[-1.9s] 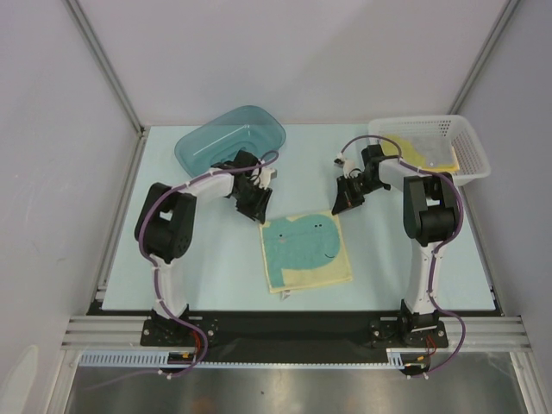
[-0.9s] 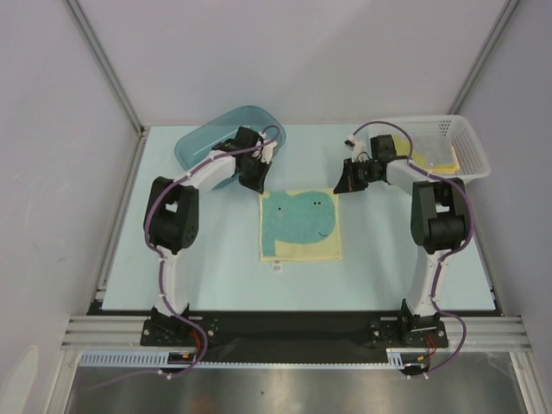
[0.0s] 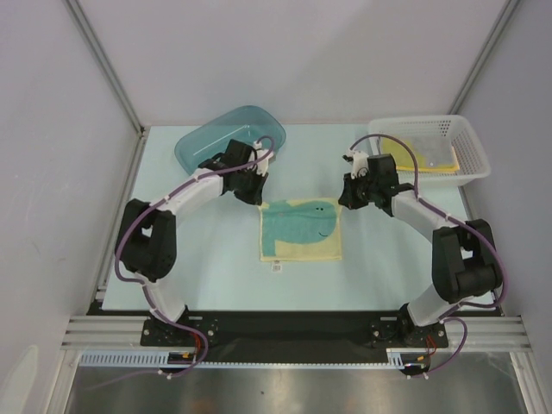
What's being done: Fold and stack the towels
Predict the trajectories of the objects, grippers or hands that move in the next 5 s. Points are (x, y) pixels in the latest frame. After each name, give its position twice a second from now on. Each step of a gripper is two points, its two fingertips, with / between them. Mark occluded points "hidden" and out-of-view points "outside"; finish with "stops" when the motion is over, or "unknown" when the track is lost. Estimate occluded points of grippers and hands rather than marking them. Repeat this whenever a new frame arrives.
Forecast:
yellow towel with teal whale print: (300, 230) (302, 236) (301, 241) stops
robot's left gripper: (260, 203)/(260, 203) (259, 218)/(259, 218) (261, 229)/(261, 229) (262, 243)/(262, 243) (251, 251)/(256, 253) (261, 247)/(266, 248) (254, 239)/(262, 239) (266, 252)/(272, 252) (258, 249)/(269, 249) (260, 247)/(269, 246) (259, 253)/(266, 253)
robot's right gripper: (341, 201)/(341, 201) (341, 208)/(341, 208) (344, 224)/(344, 224) (345, 238)/(345, 238) (343, 253)/(351, 253) (336, 246)/(340, 246) (333, 244)/(338, 245) (319, 251)/(322, 252) (325, 247)/(333, 249) (331, 243)/(344, 246) (326, 244)/(334, 246)

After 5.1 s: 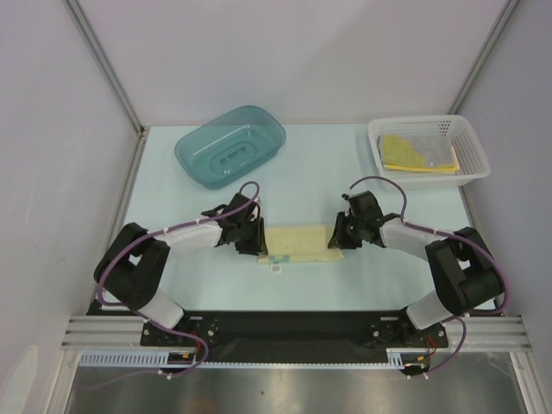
yellow towel with teal whale print: (301, 243) (302, 236) (321, 207) (349, 169) (368, 144) (389, 140) (399, 139) (406, 141) (413, 143) (417, 146) (417, 147)
robot's left gripper: (259, 253)/(267, 253) (248, 248)/(259, 247) (233, 229)/(244, 227) (237, 233)/(248, 232) (237, 235)/(249, 234) (238, 235)/(250, 235) (241, 229)/(253, 228) (245, 219)/(257, 219) (250, 216)/(261, 215) (252, 214)/(264, 213) (254, 196)/(267, 196)
robot's right gripper: (329, 246)/(332, 246) (334, 237)/(334, 237) (346, 195)/(346, 195) (373, 158)/(373, 158) (391, 134)/(391, 134) (418, 137)/(418, 137) (427, 138)/(427, 138) (436, 143)/(436, 143) (440, 146)/(440, 146) (437, 140)/(453, 145) (414, 144)/(421, 146)

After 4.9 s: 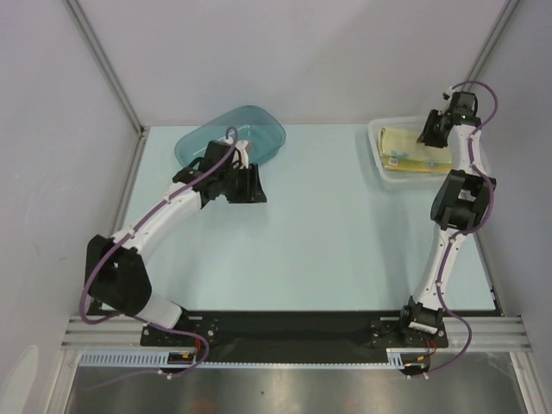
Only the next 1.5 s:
robot's left gripper: (254, 200)/(266, 200) (250, 186)/(263, 187) (207, 180)/(234, 187) (209, 195)/(235, 202)
robot's right gripper: (419, 142)/(425, 144) (396, 144)/(409, 148) (347, 155)/(373, 159) (350, 208)/(375, 209)

